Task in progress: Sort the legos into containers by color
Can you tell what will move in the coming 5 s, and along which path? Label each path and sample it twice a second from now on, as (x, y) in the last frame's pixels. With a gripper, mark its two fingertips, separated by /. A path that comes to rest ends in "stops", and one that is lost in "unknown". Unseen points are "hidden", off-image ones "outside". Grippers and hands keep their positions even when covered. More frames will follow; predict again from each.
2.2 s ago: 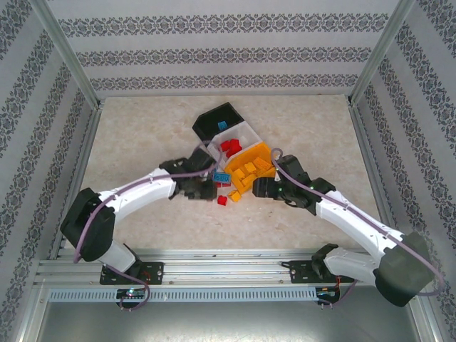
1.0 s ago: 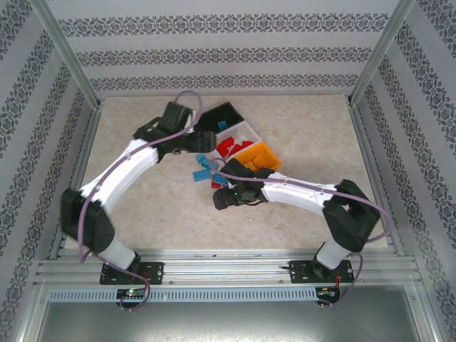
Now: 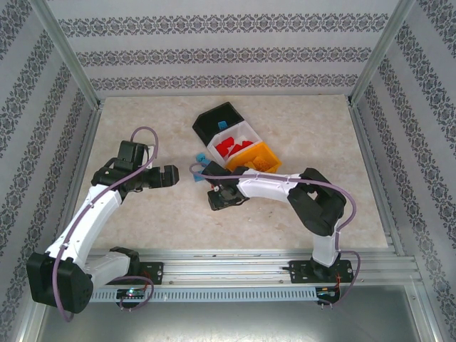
robot's right gripper: (215, 204)/(222, 202) (225, 165)/(232, 165) (228, 131)/(242, 131) (226, 174)/(241, 171) (221, 193)/(235, 189) (223, 193)/(237, 188) (223, 194)/(234, 190) (220, 193)/(232, 188) (215, 192)/(228, 187) (220, 197)/(236, 190) (221, 194)/(236, 189)

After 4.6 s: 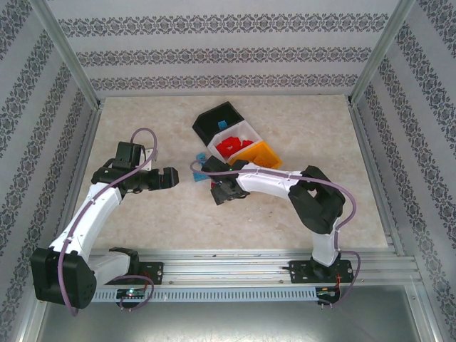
long blue lego brick: hidden (220, 180) (220, 180) (220, 180) (220, 181) (221, 181) (223, 185) (225, 190) (226, 193) stops
robot's right gripper: (221, 197)/(237, 190) (221, 194)/(236, 189) (220, 193)/(232, 189) (221, 191)/(230, 187) (223, 186)/(231, 184) (238, 166)/(247, 164) (249, 154)/(264, 152) (214, 179)/(234, 174) (216, 187)/(234, 183) (216, 196)/(230, 191) (222, 195)/(229, 192)

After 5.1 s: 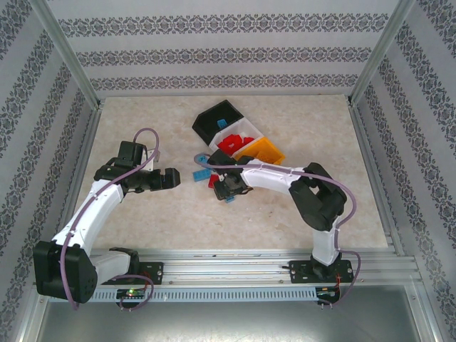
long blue lego brick: (227, 194) (227, 161) (226, 128) (217, 124) (209, 133) (209, 133) (209, 133) (209, 133) (209, 133) hidden (209, 133)
red lego brick: (213, 182) (213, 182) (213, 182) (213, 182) (213, 182) (213, 182) (213, 181) (212, 181) hidden hidden (231, 142)
robot's right gripper: (221, 194)/(229, 191) (230, 138)/(238, 138) (225, 115)/(232, 116) (218, 99)/(231, 103) (209, 157)/(226, 155) (207, 183)/(223, 180) (205, 180)/(220, 178) (204, 178)/(216, 176) (207, 184)/(216, 180) (209, 176)/(216, 173) (227, 132)/(235, 131)

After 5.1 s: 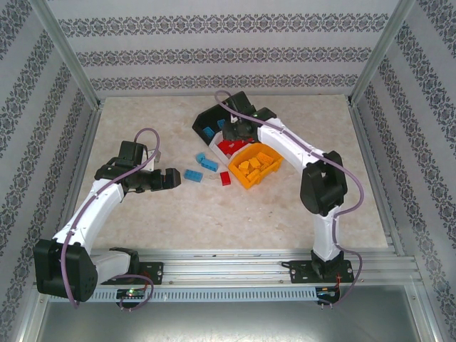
red lego brick: (231, 142) (233, 140) (237, 138) (242, 133) (242, 133) (242, 132) (243, 131) (243, 131) (243, 131) hidden hidden
red lego brick: (225, 178) (225, 178) (225, 178) hidden hidden (225, 179) hidden hidden hidden (235, 143) (235, 145)
robot's right gripper: (228, 134)/(235, 133) (231, 134)/(239, 133) (231, 143)/(246, 141) (222, 184)/(237, 179) (222, 187)/(236, 182) (218, 182)/(232, 178) (221, 182)/(231, 179) (221, 177)/(228, 175) (226, 148)/(234, 147) (233, 137)/(241, 137) (233, 140)/(246, 139)

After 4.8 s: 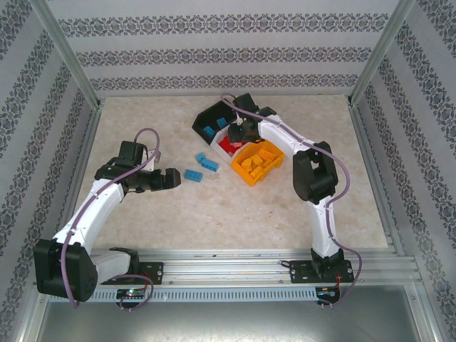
long blue lego brick: (209, 165) (209, 165) (209, 165) hidden hidden (211, 165) (212, 166) (214, 167) (218, 165) (227, 128) (225, 126)
robot's left gripper: (155, 184)/(178, 180) (156, 184)/(178, 180) (156, 179)/(179, 176) (156, 178)/(178, 176) (156, 178)/(178, 176) (156, 178)/(178, 176) (156, 178)/(178, 176) (156, 178)/(178, 176) (156, 178)/(178, 176) (158, 181)/(180, 178) (168, 191)/(191, 192)
robot's right gripper: (233, 138)/(243, 137) (235, 145)/(249, 145) (224, 157)/(239, 156) (201, 167)/(219, 164) (196, 171)/(214, 165) (203, 164)/(218, 159) (205, 162)/(215, 158) (207, 169)/(216, 165) (213, 165)/(219, 163) (222, 122)/(227, 123) (218, 117)/(230, 121)

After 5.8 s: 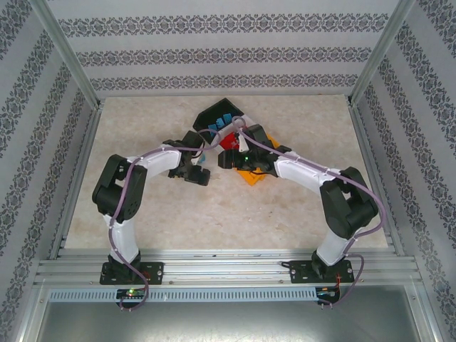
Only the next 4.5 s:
long blue lego brick: hidden (194, 169) (198, 136) (218, 116) (213, 125) stops
small blue lego brick: (201, 157) (201, 157) (201, 157) (201, 157) (201, 157) (200, 158) (199, 159) (199, 155) (206, 135) (214, 115)
robot's left gripper: (181, 176)/(202, 182) (189, 171)/(201, 175) (193, 135)/(205, 133) (206, 109)/(222, 103) (188, 139)/(210, 136) (193, 157)/(208, 157) (195, 158)/(206, 158) (197, 157)/(205, 158) (199, 121)/(206, 120) (208, 112)/(219, 107)
robot's right gripper: (220, 161)/(234, 163) (226, 173)/(240, 174) (236, 182)/(250, 183) (245, 186)/(259, 187) (240, 191)/(254, 191) (238, 193)/(252, 193) (238, 193)/(252, 193) (237, 193)/(251, 193) (237, 192)/(251, 192) (242, 198)/(256, 199)

